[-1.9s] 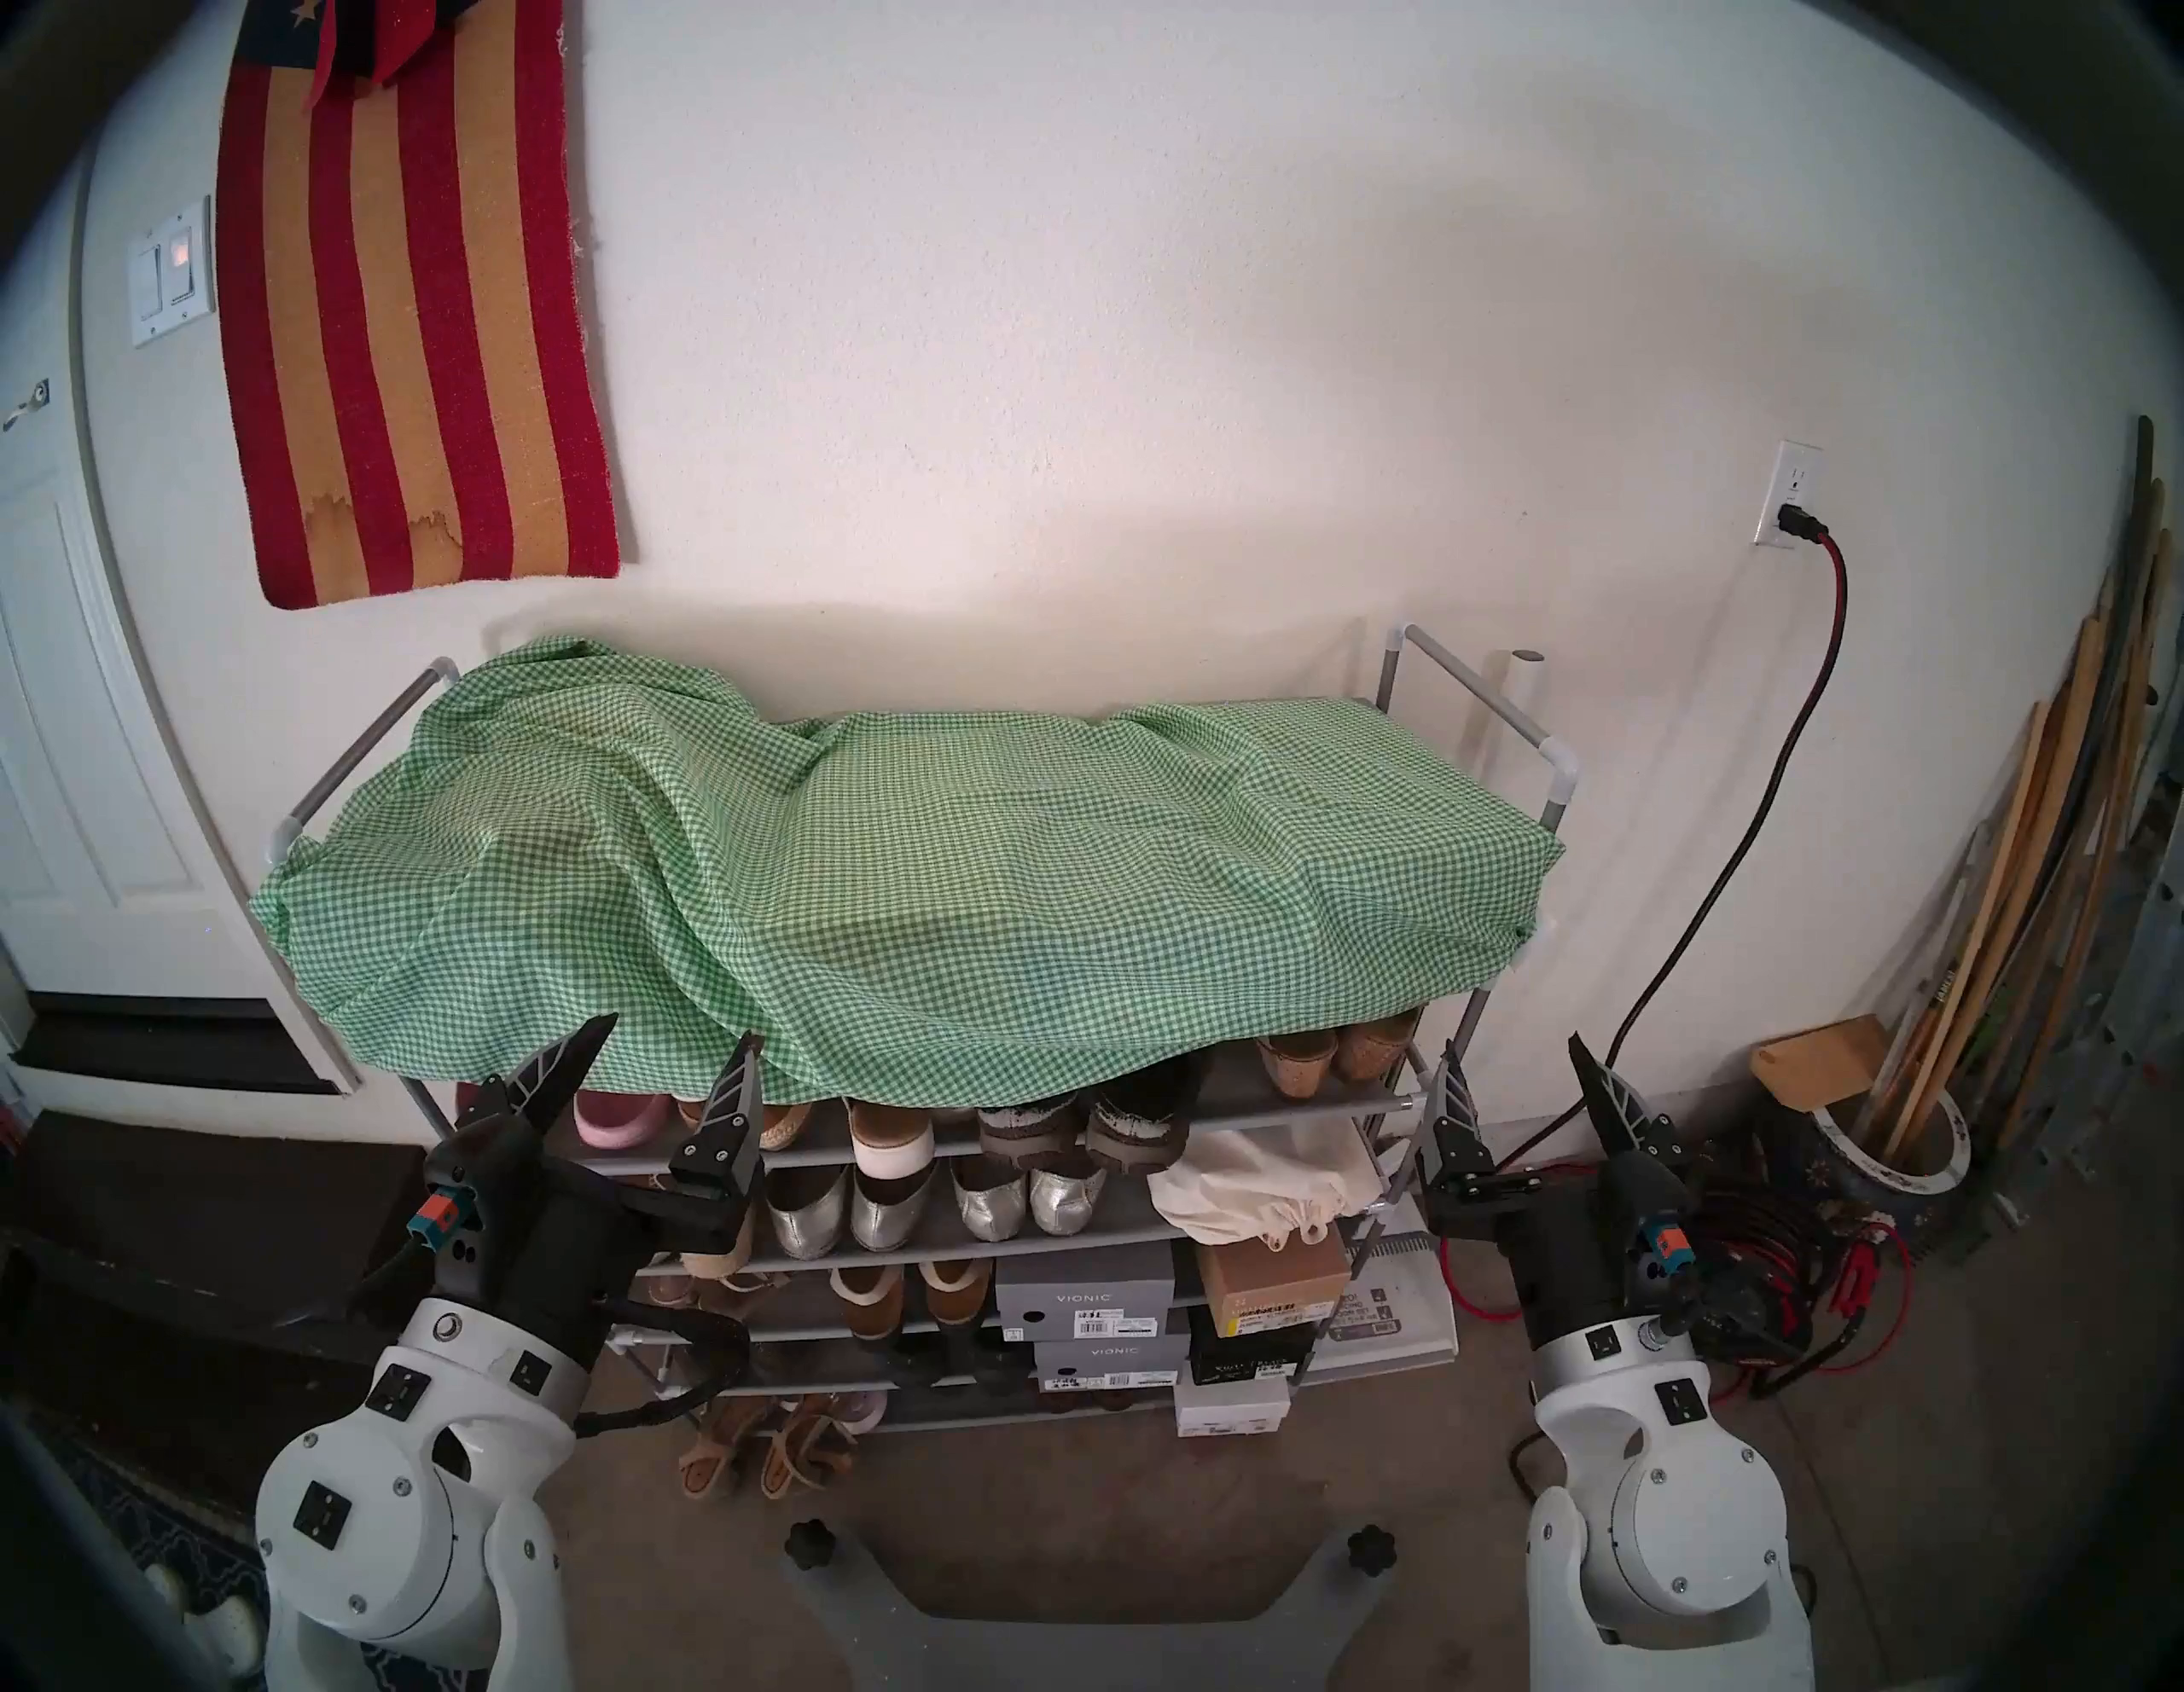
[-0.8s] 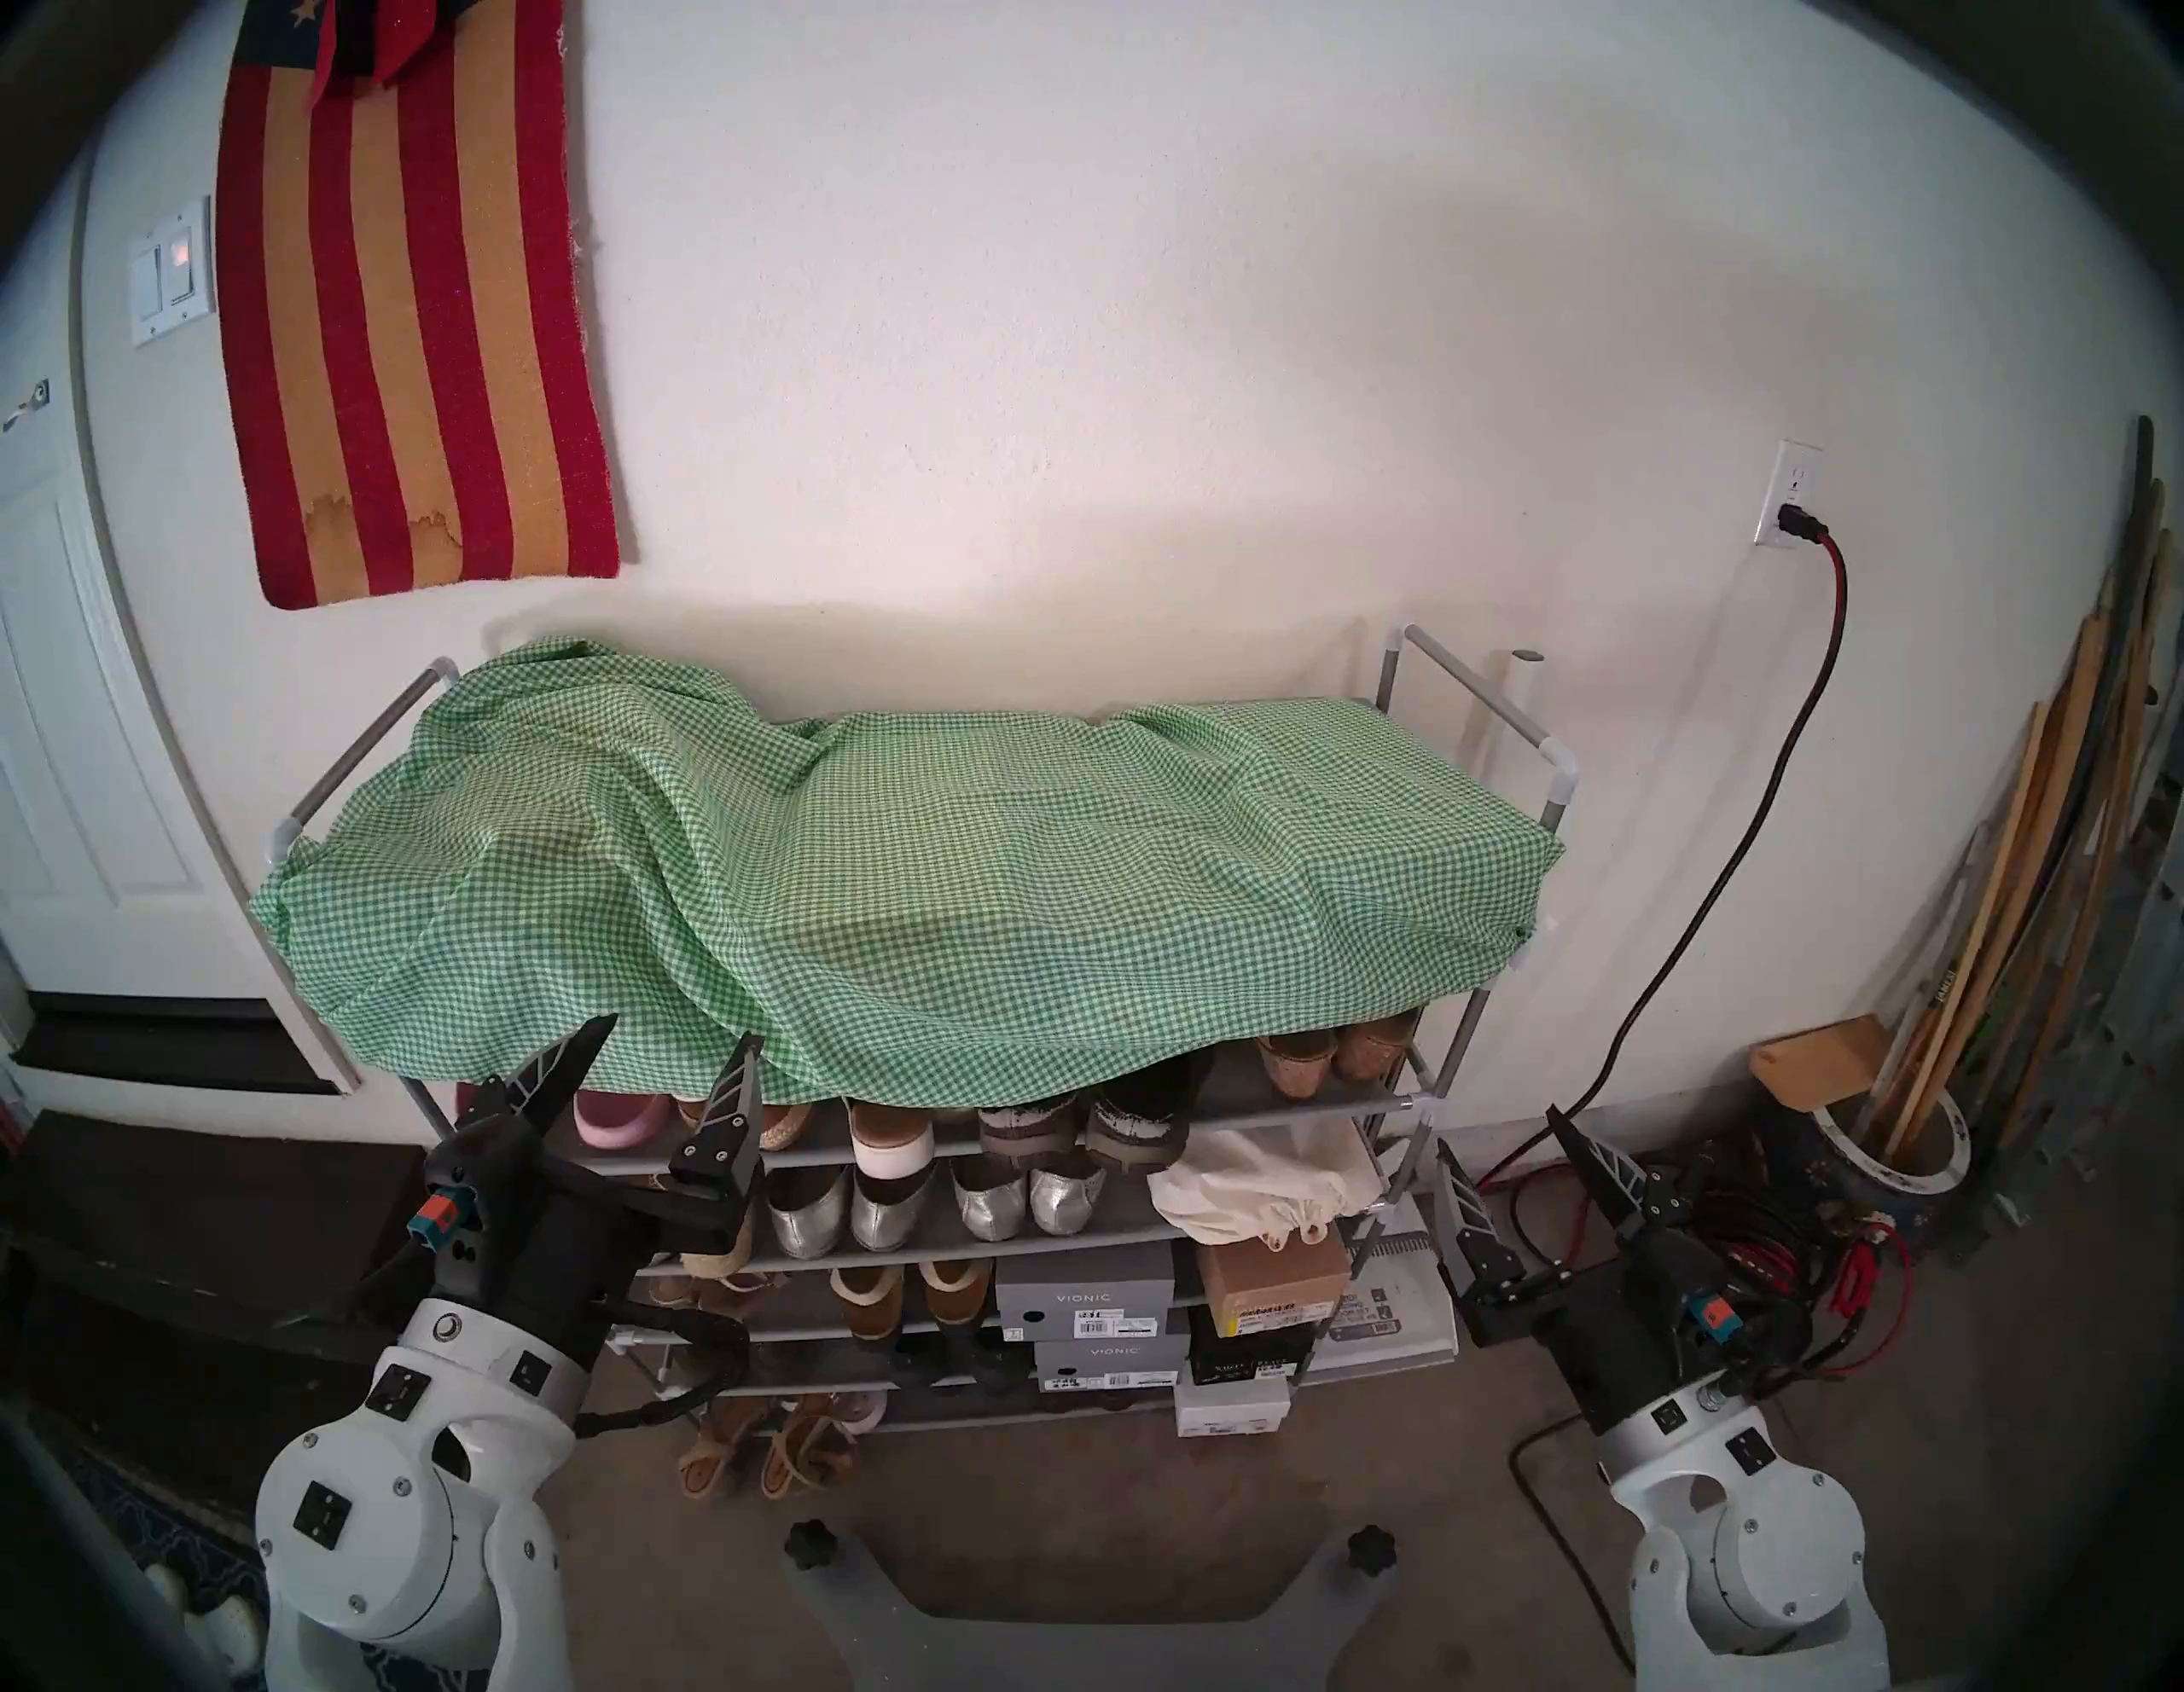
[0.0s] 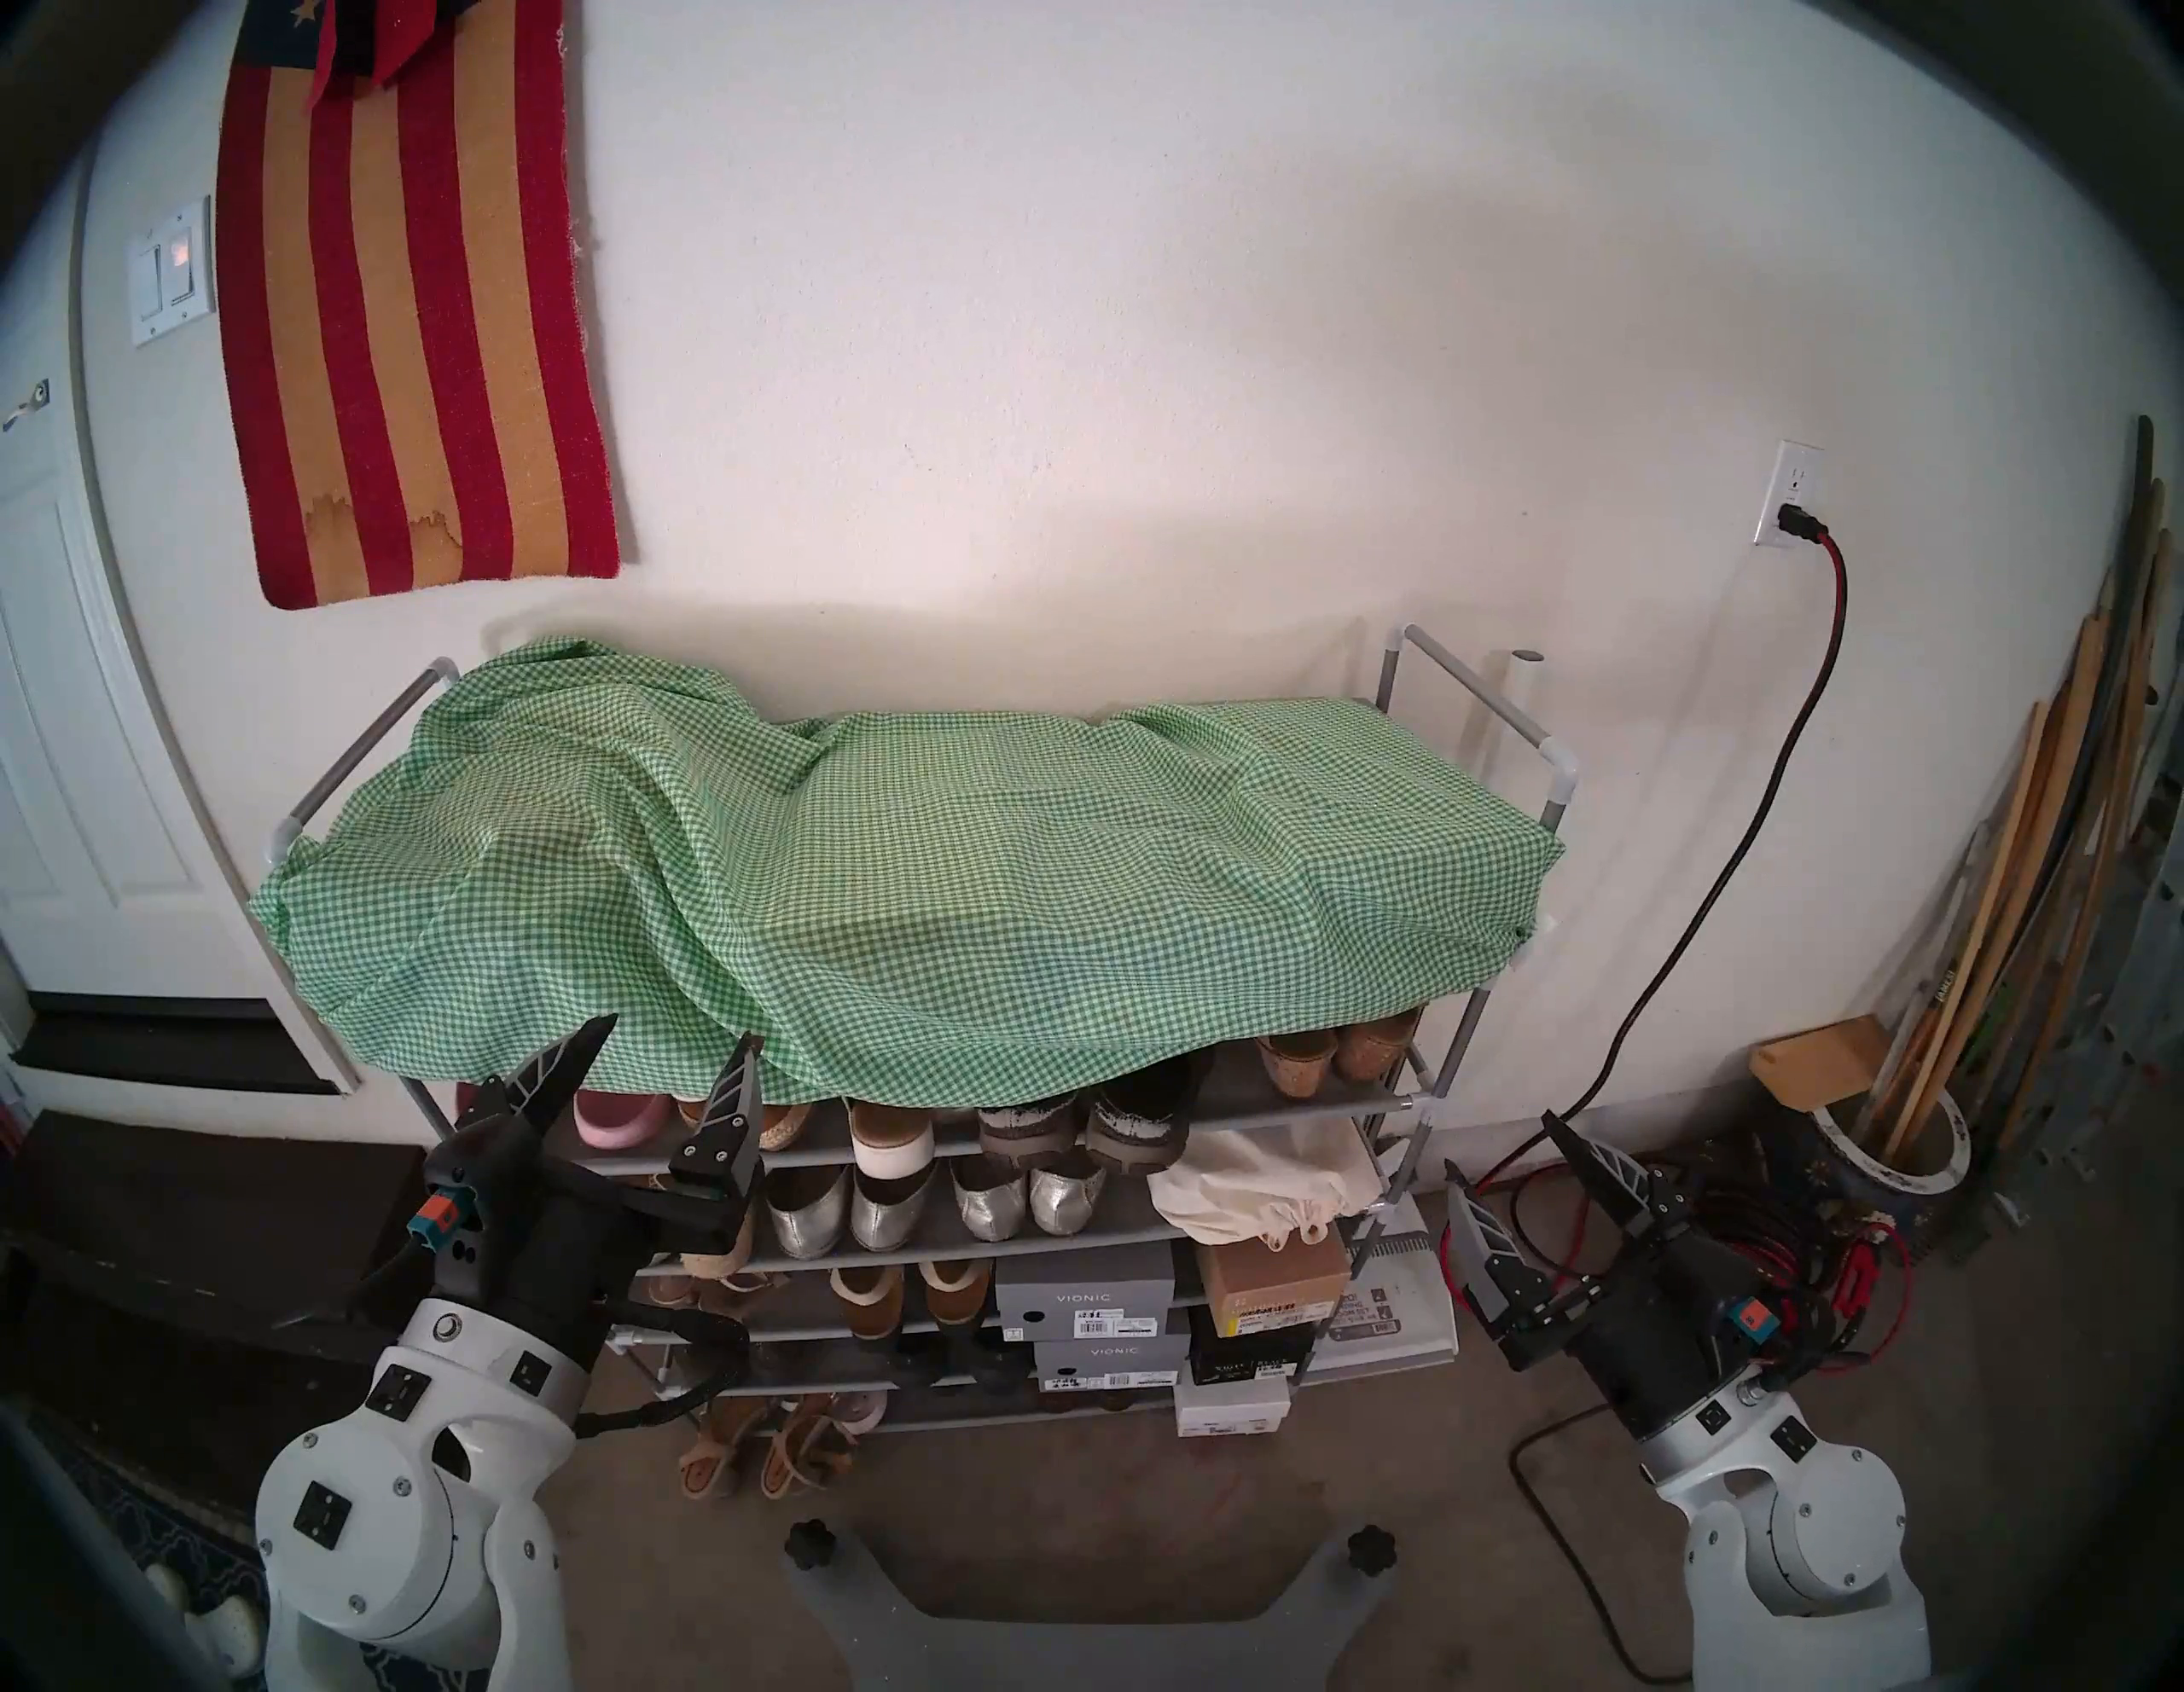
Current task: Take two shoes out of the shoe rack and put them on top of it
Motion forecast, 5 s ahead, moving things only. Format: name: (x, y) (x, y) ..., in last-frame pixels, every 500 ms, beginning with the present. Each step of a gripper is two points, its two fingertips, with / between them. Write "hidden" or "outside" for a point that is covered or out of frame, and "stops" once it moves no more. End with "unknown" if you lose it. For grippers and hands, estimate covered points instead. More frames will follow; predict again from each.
robot's right gripper: (1541, 1124)/(1446, 1166) (1503, 1057)/(1421, 1109) (1326, 1060)/(1254, 1121) (1244, 1105)/(1181, 1189) (1214, 1140)/(1165, 1242) (1189, 1129)/(1146, 1239) (1185, 1135)/(1148, 1243) (1177, 1119)/(1139, 1223) (1175, 1109)/(1135, 1209) (1182, 1109)/(1140, 1204) (1177, 1095)/(1135, 1187)

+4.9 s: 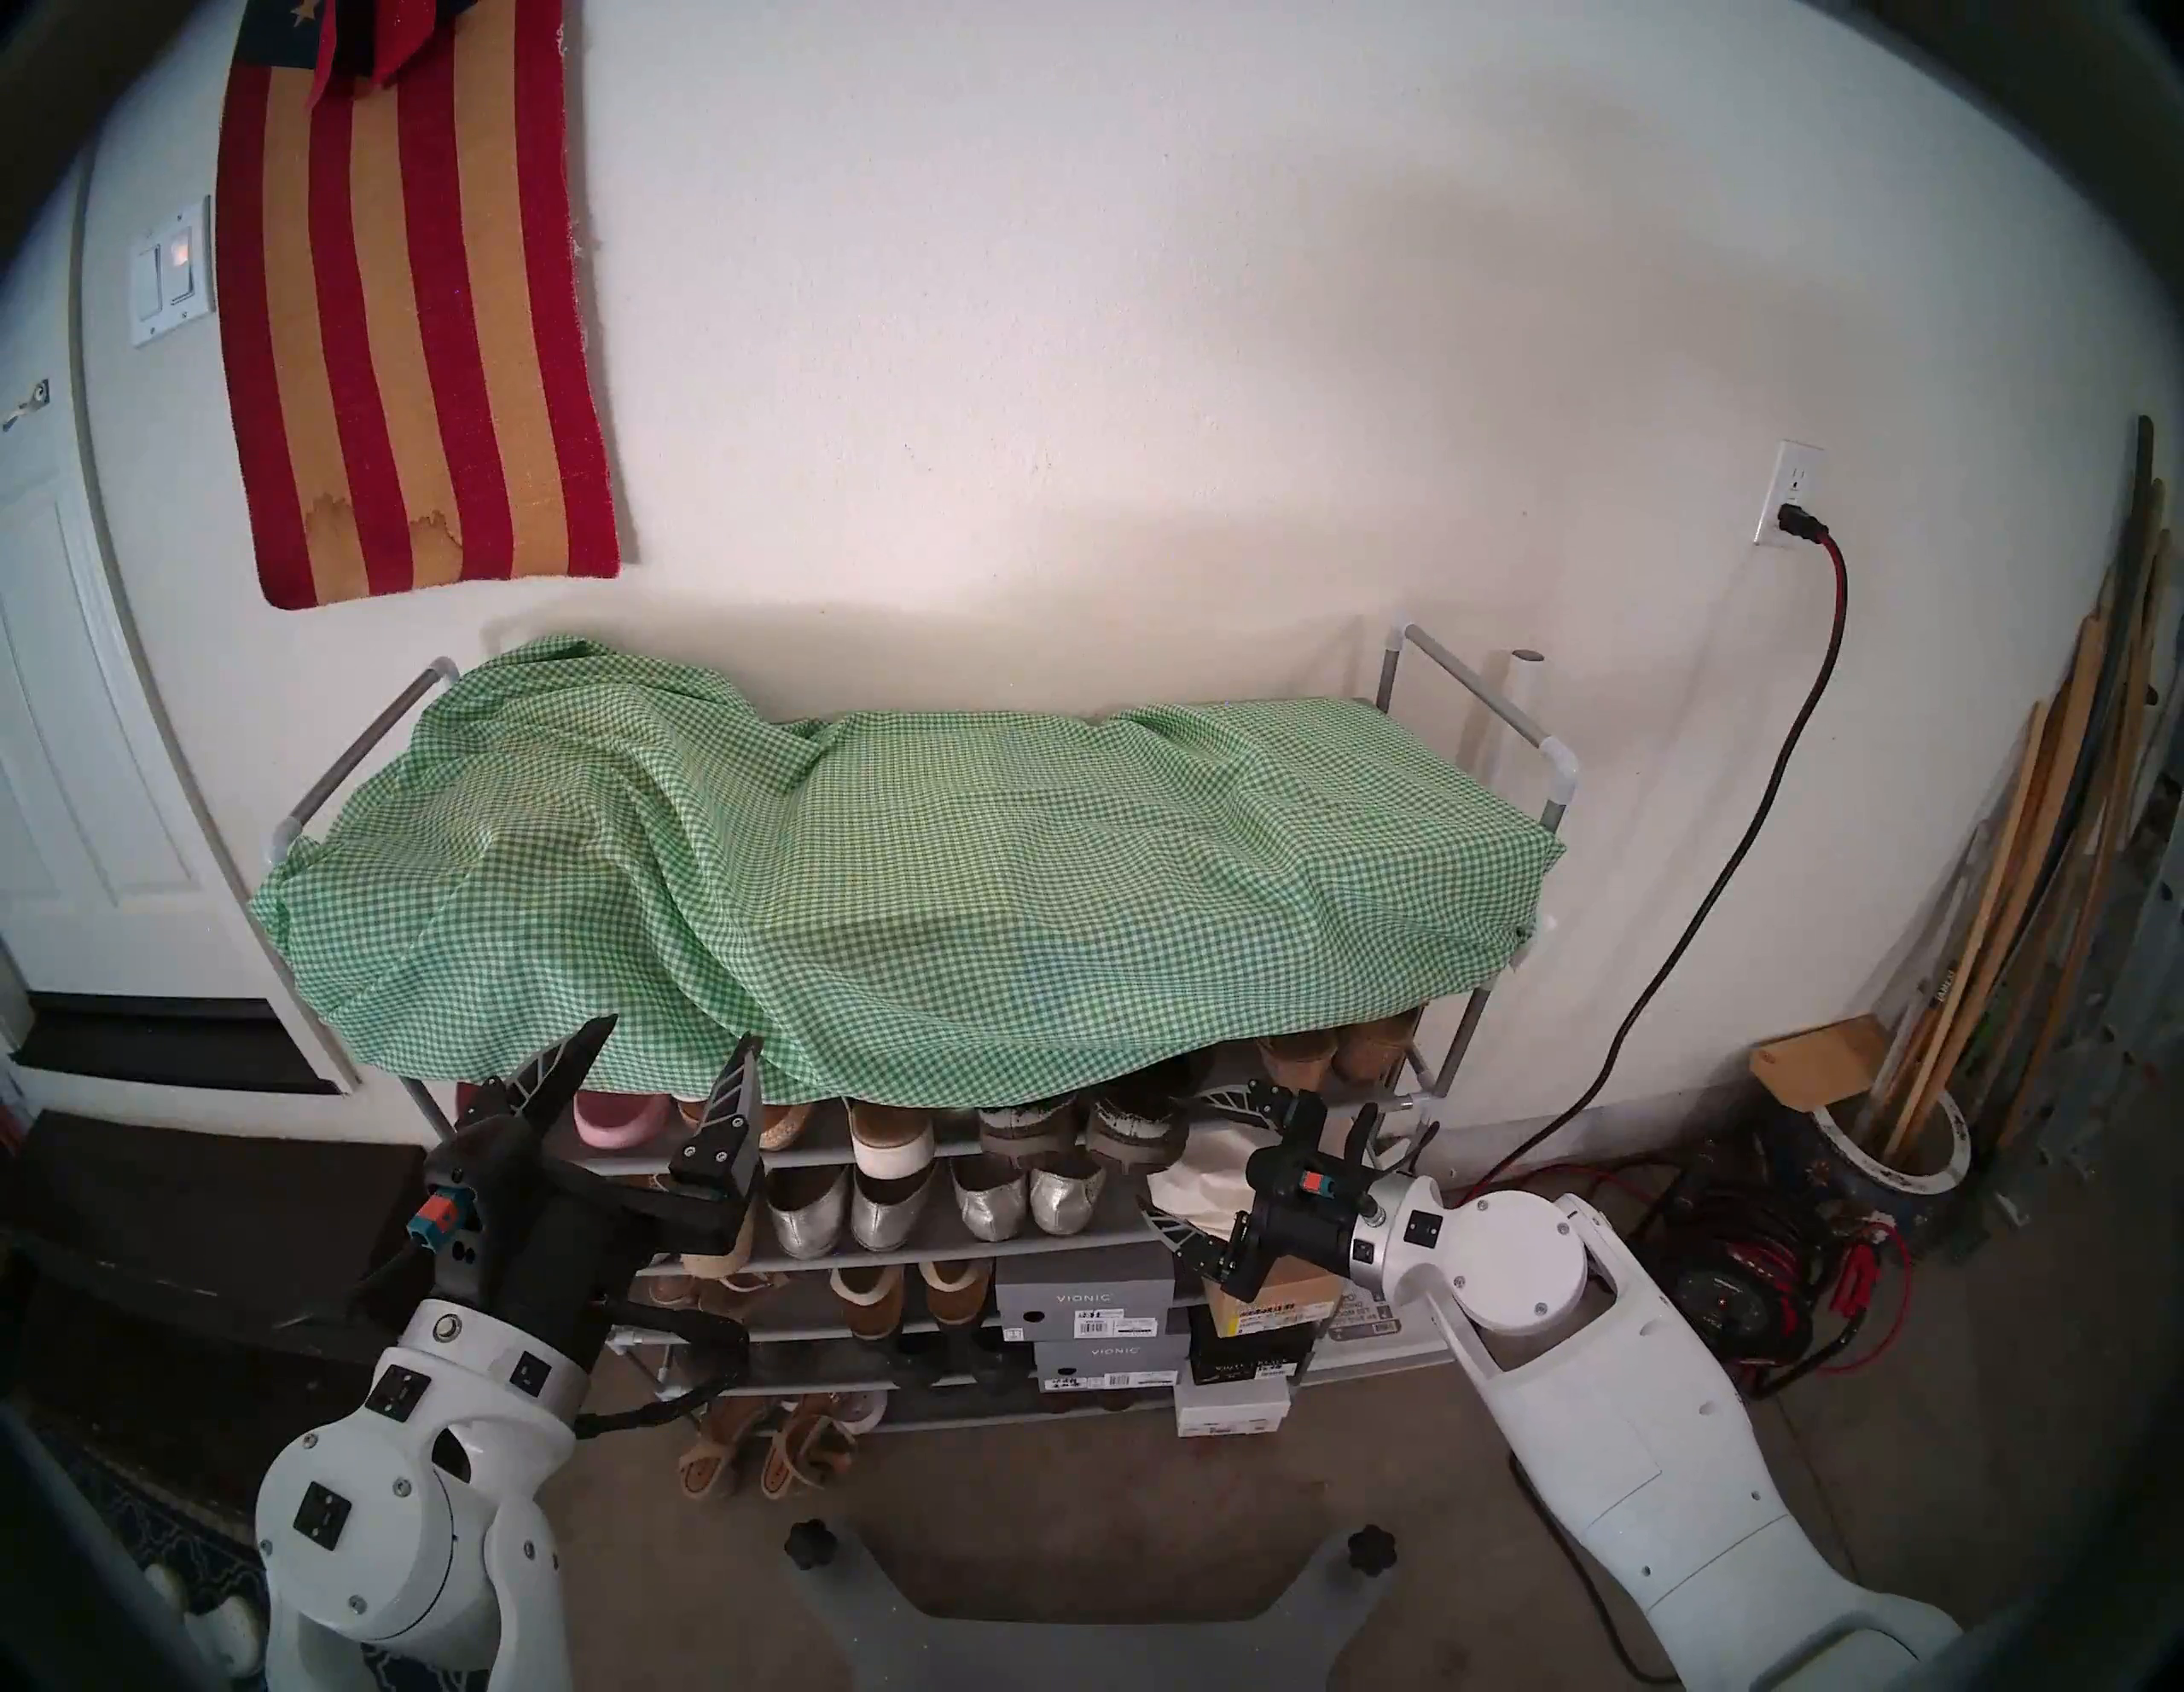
brown clog shoe: (1143, 1092) (1143, 1092) (1143, 1092) (1145, 1094) (1147, 1111) (1151, 1116) (1153, 1112) (1156, 1112) (1162, 1063) (1210, 936) (1256, 822)
robot's right gripper: (1179, 1102)/(1137, 1195) (1158, 1078)/(1117, 1172) (1138, 1101)/(1101, 1197) (1136, 1098)/(1097, 1192) (1123, 1149)/(1113, 1172) (1127, 1166)/(1126, 1169) (1157, 1096)/(1155, 1099) (1151, 1081)/(1150, 1085) (1181, 993)/(1180, 998) (1227, 840)/(1226, 845) (1334, 600)/(1332, 603)

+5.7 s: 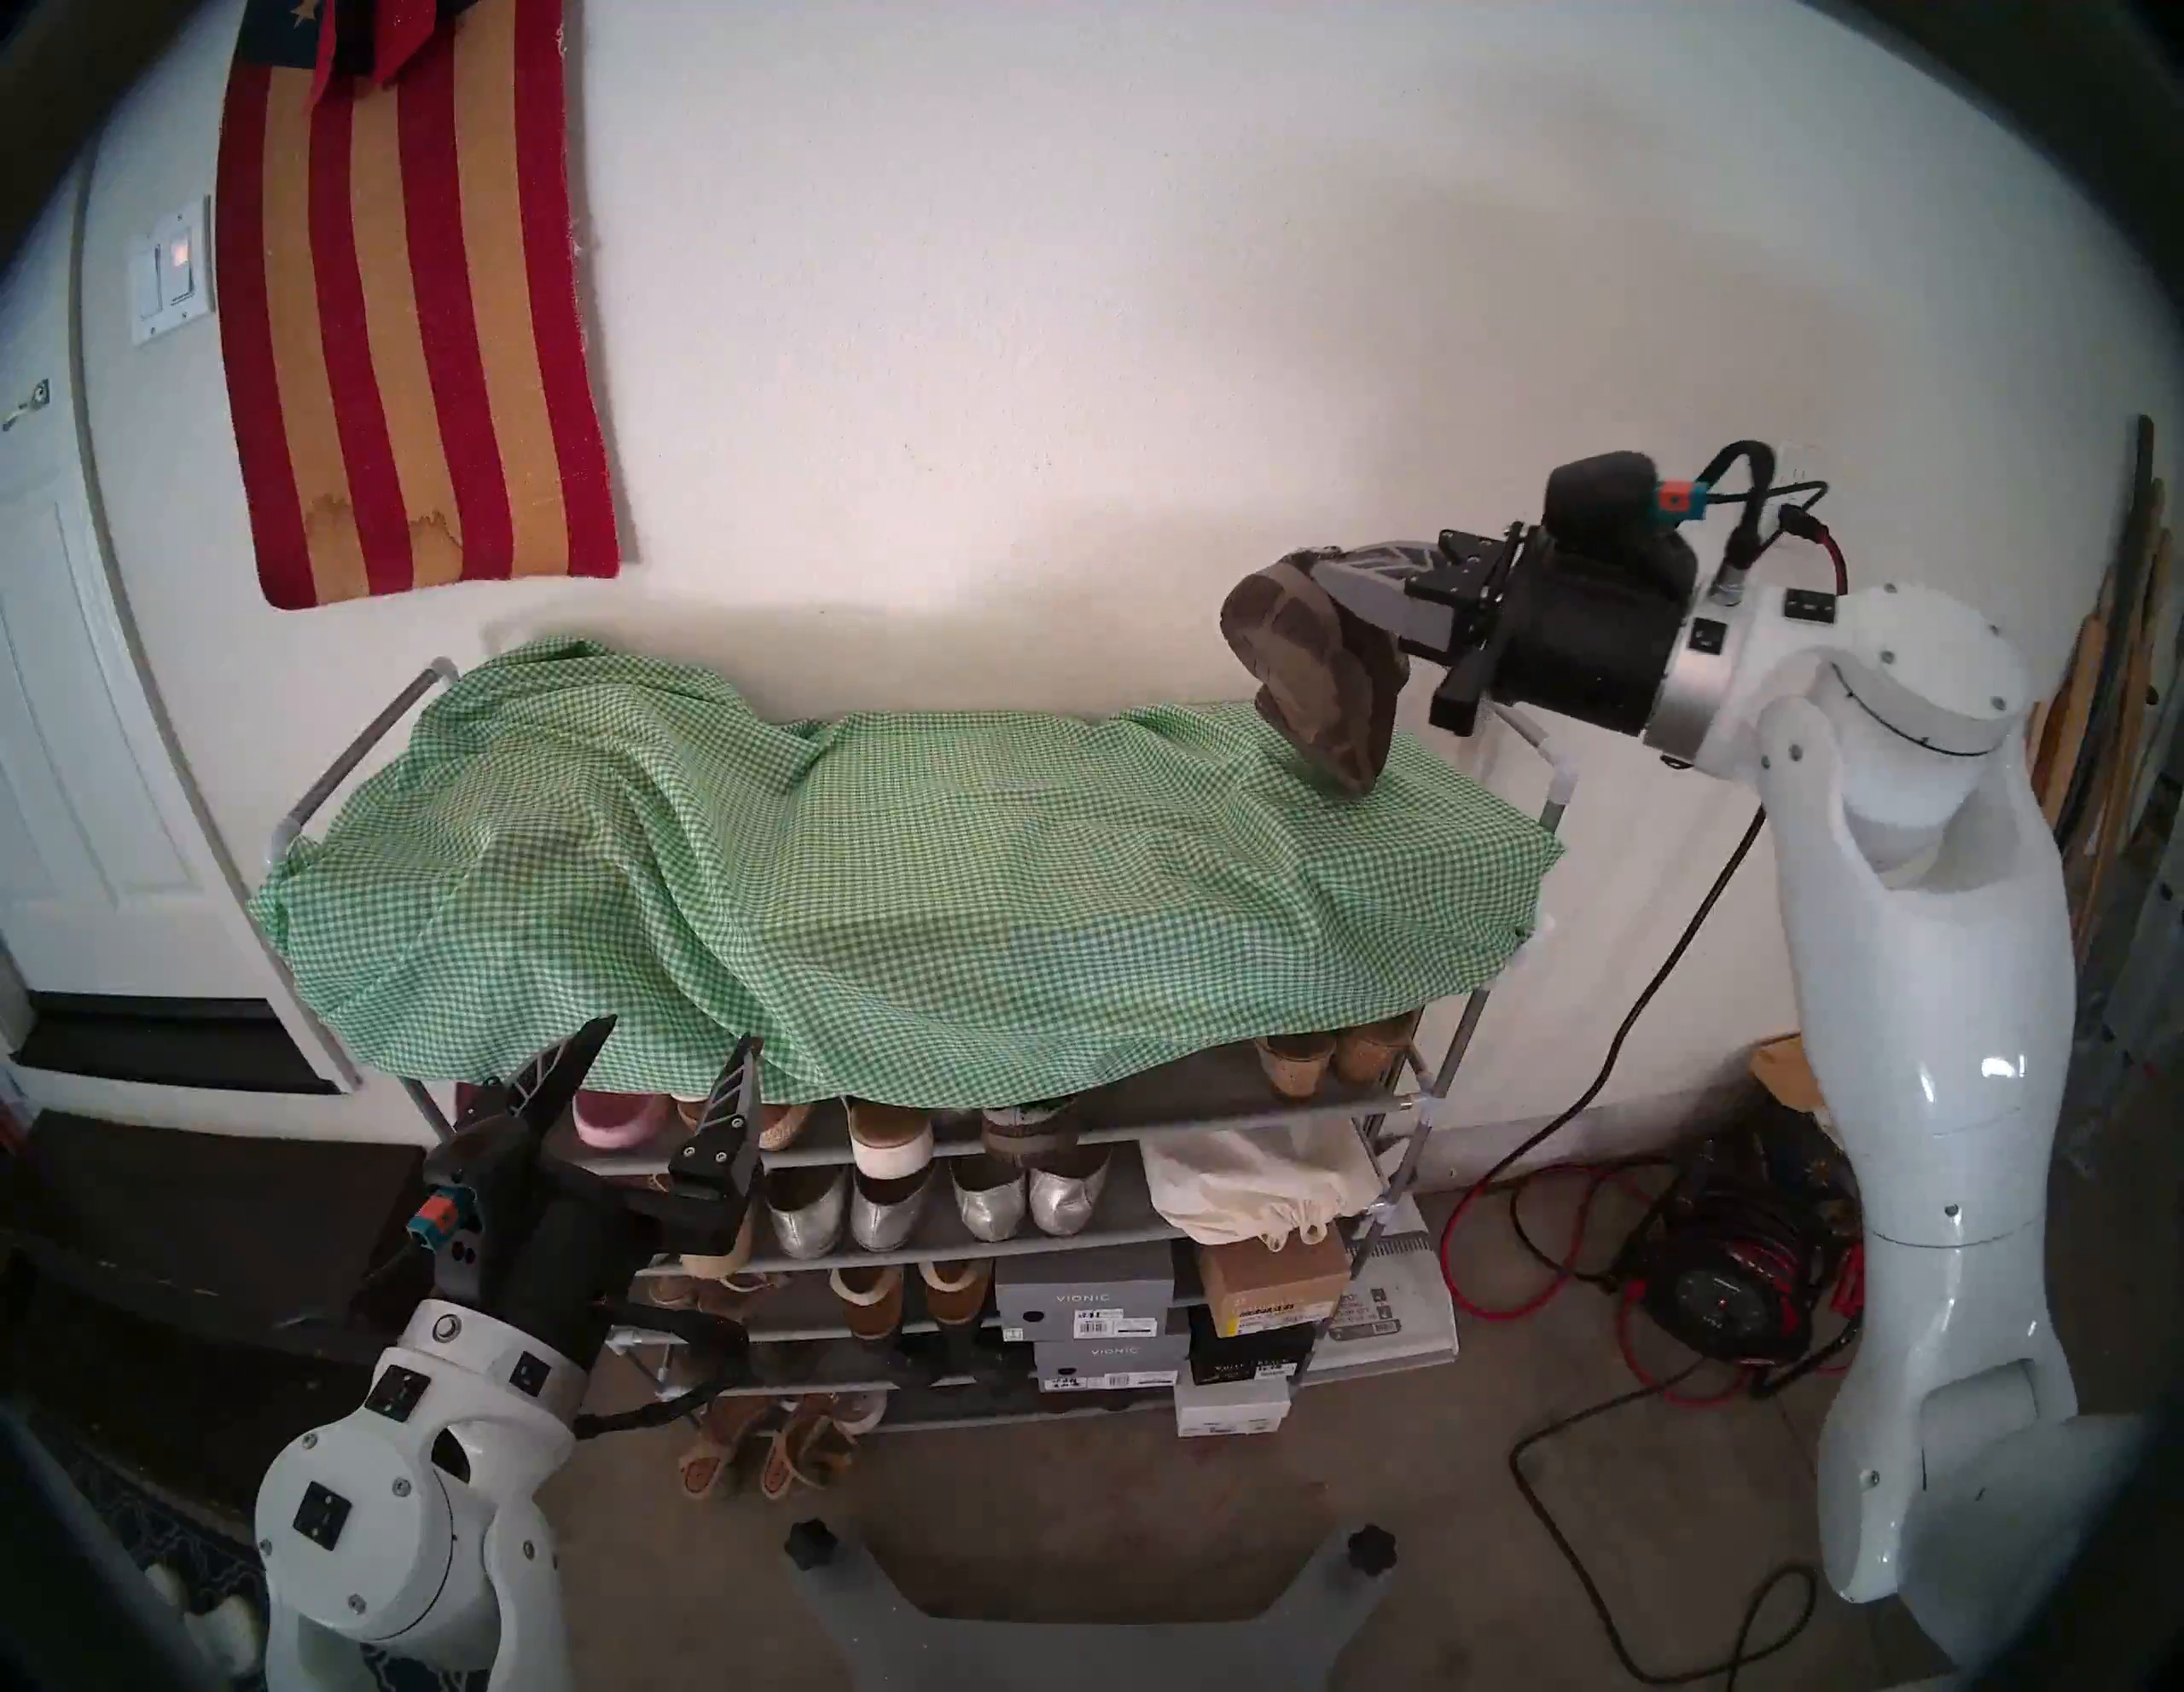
brown clog shoe: (1317, 672) (1285, 689) (1254, 706) (1222, 723) stops
robot's left gripper: (612, 1019)/(746, 1034) (612, 1019)/(746, 1035) (613, 1019)/(747, 1034) (613, 1019)/(747, 1034) (613, 1019)/(747, 1034) (613, 1019)/(747, 1034) (613, 1019)/(747, 1035) (613, 1020)/(747, 1035) (642, 1012)/(776, 1032) (821, 998)/(955, 1057) (964, 1137)/(1072, 1244)
robot's right gripper: (1320, 556)/(1317, 559) (1253, 634)/(1251, 637) (1140, 738)/(1139, 741) (1148, 585)/(1120, 680) (1271, 354)/(1222, 442) (1379, 421)/(1325, 497) (1387, 564)/(1337, 637) (1429, 701)/(1375, 762) (1485, 792)/(1425, 844) (1535, 850)/(1466, 898) (1587, 885)/(1509, 930)

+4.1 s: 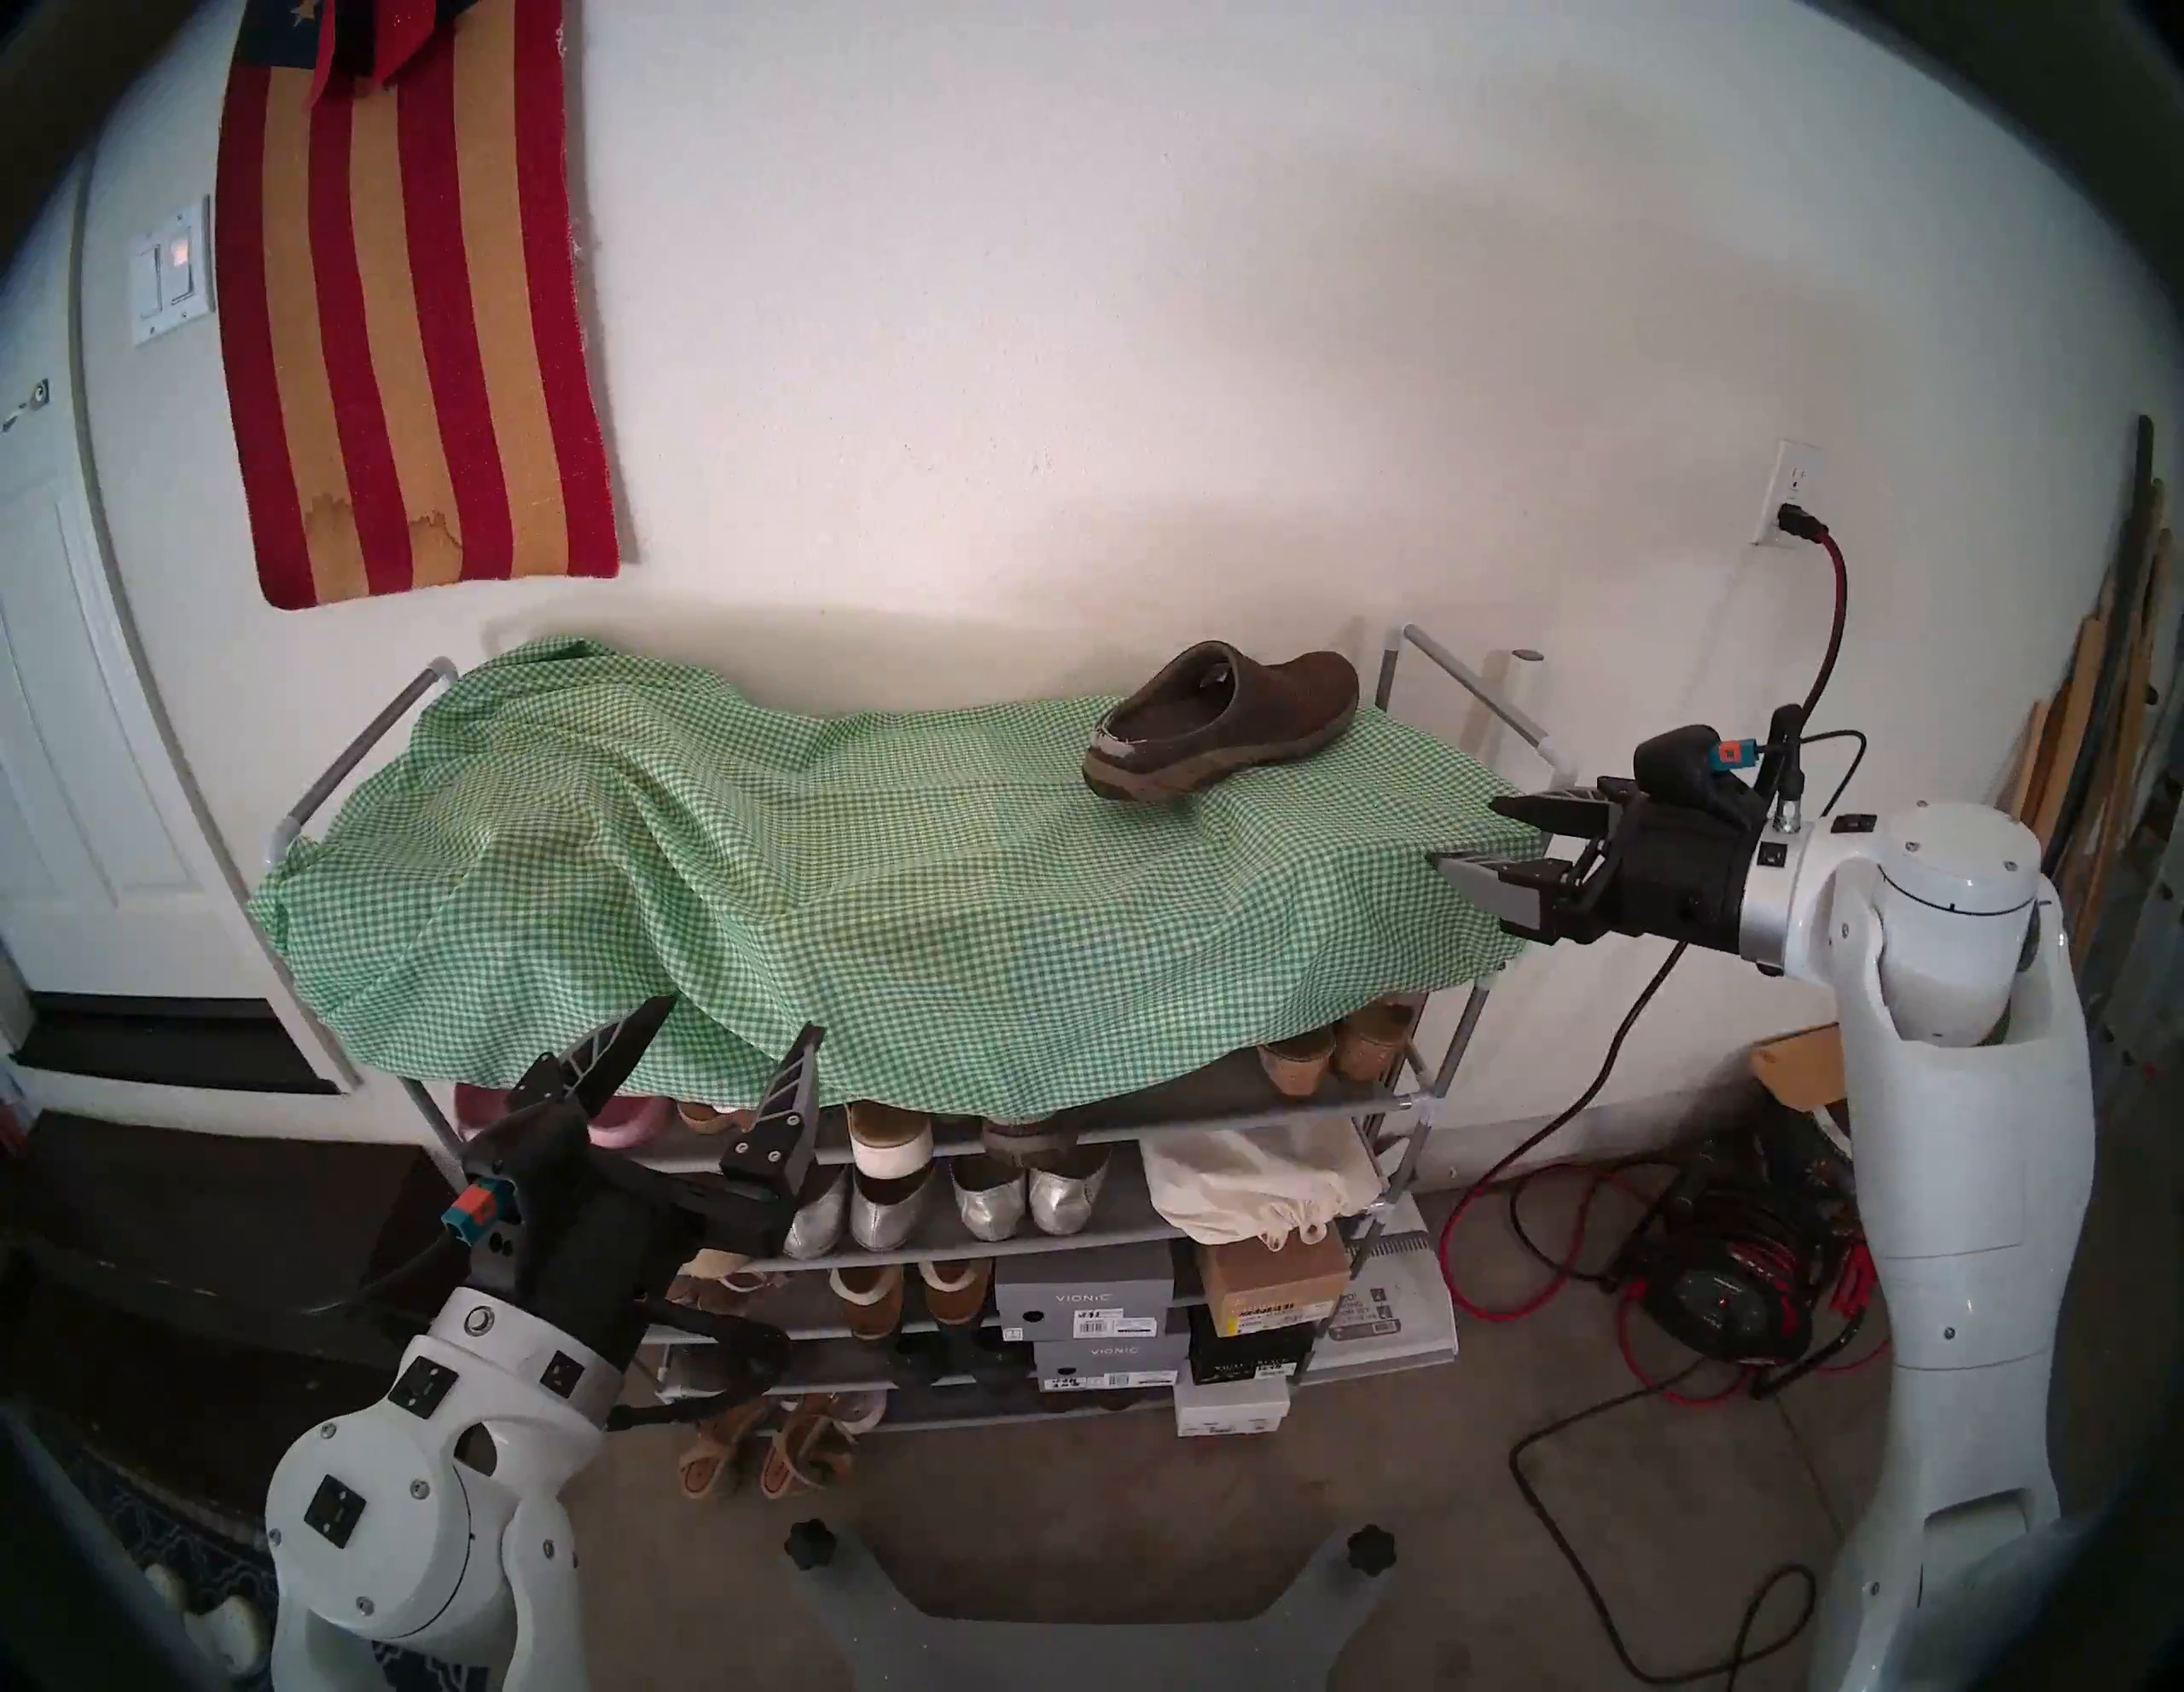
robot's left gripper: (669, 1000)/(804, 1025) (860, 1013)/(992, 1082) (970, 1173)/(1068, 1288) (1006, 1240)/(1065, 1367) (1083, 1219)/(1121, 1339) (1076, 1155)/(1111, 1261) (1042, 1128)/(1073, 1225) (1028, 1130)/(1054, 1222) (1035, 1090)/(1059, 1177) (1034, 1066)/(1057, 1152) (1029, 1074)/(1050, 1159)
robot's right gripper: (1495, 805)/(1434, 856) (1544, 859)/(1474, 906) (1598, 894)/(1517, 939) (1646, 920)/(1553, 961) (1690, 929)/(1583, 964) (1717, 937)/(1598, 970) stops

